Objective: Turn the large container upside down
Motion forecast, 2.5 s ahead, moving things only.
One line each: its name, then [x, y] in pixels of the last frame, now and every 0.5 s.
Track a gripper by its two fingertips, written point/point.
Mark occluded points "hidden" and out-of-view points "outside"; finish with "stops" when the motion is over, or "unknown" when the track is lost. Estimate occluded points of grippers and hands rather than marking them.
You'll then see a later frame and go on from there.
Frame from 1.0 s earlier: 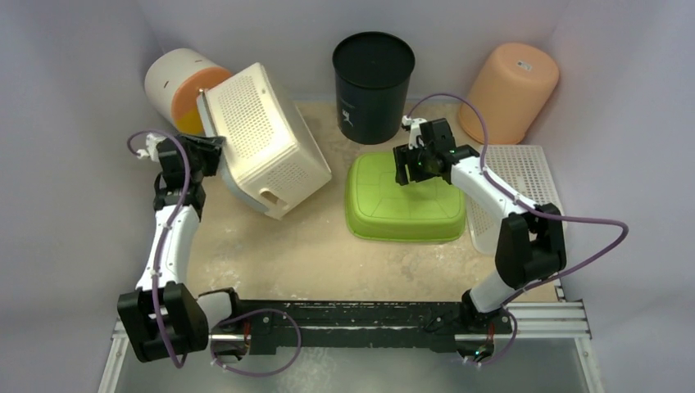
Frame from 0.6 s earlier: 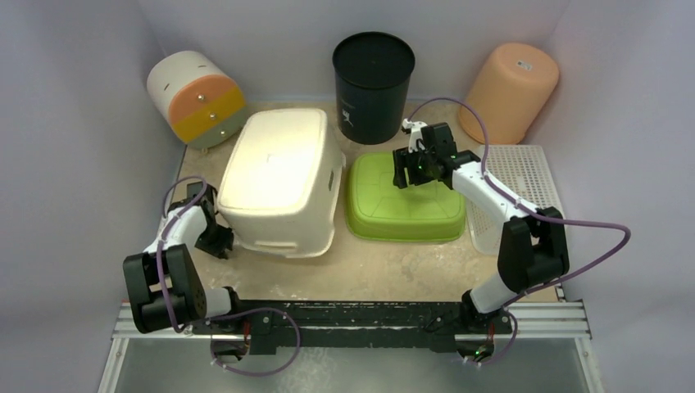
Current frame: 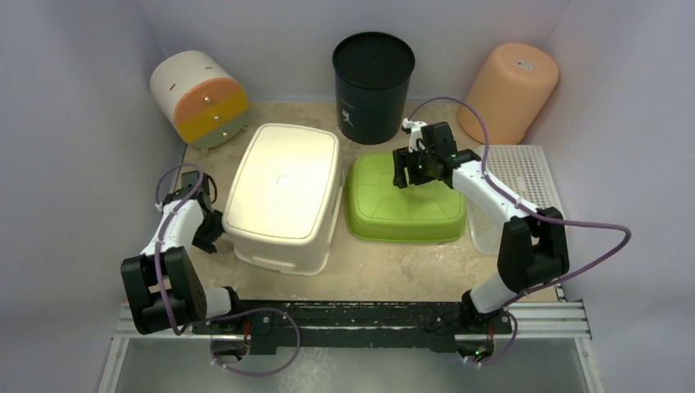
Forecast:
robot's left gripper: [215, 250]/[225, 234] [201, 213]/[218, 200] [198, 192]/[219, 180] [199, 186]/[221, 175] [203, 179]/[226, 169] [203, 178]/[227, 168]
robot's right gripper: [395, 182]/[414, 177] [393, 158]/[421, 150] [393, 145]/[423, 140] [397, 141]/[428, 137] stops

